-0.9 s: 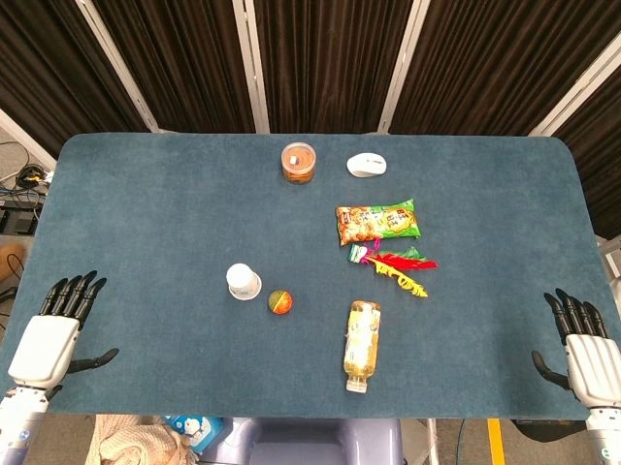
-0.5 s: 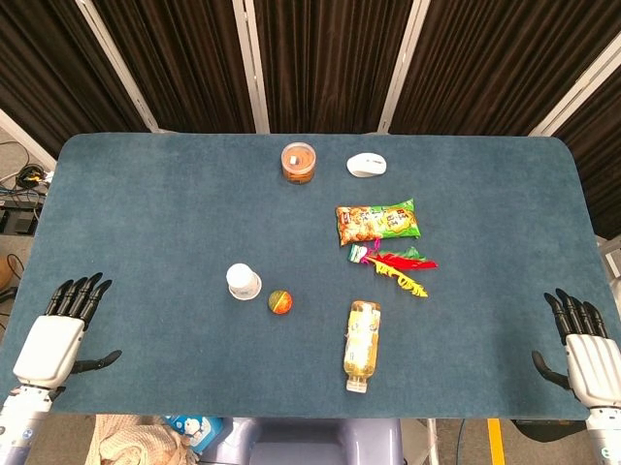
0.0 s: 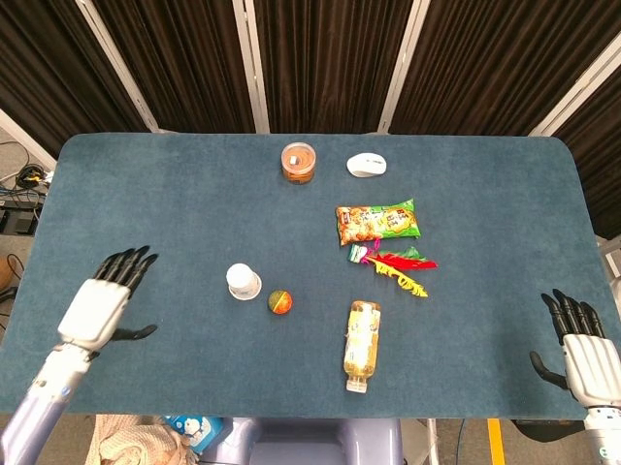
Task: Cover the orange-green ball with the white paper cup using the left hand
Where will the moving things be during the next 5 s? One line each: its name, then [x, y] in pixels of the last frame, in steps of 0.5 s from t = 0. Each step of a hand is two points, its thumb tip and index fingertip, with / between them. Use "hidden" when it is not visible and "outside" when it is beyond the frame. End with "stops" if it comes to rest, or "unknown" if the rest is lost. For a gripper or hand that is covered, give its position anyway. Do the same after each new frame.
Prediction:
white paper cup: [244, 281] [244, 281] [244, 281] [244, 281] [257, 276] [274, 287] [281, 298] [271, 300] [267, 306] stops
left robot hand: [155, 326]/[157, 255] [214, 295]/[222, 232] [237, 292]/[244, 241] [244, 290]/[246, 255] [256, 286]/[258, 251] [272, 297]/[276, 262] [279, 309]/[284, 273] [268, 311]/[275, 270] [247, 319]/[260, 257] [182, 318]/[183, 248] [112, 344]/[100, 272]

